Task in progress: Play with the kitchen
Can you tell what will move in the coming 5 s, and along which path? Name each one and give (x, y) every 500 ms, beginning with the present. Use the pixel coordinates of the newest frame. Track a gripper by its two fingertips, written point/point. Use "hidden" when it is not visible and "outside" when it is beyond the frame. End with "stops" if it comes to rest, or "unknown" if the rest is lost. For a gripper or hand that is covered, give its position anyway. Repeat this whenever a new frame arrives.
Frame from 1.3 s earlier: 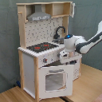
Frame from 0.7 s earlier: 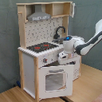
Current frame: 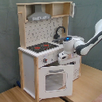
white toy oven door with window and gray handle: (56, 82) (56, 82) (56, 82) (57, 83) (57, 85) (57, 86) (57, 87) stops
gripper: (69, 65)/(69, 65) (69, 67)/(69, 67) (69, 68)/(69, 68) (69, 71)/(69, 71) (70, 73)/(70, 73) (72, 75)/(72, 75) (72, 75)/(72, 75) (69, 72)/(72, 73) (66, 72)/(75, 73) (65, 67)/(74, 69) (65, 64)/(74, 66)

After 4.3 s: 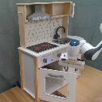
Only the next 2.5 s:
gripper: (65, 69)/(74, 71) (65, 65)/(74, 67) (69, 65)/(70, 65) (68, 64)/(72, 64) (66, 61)/(75, 63) (68, 57)/(77, 59)

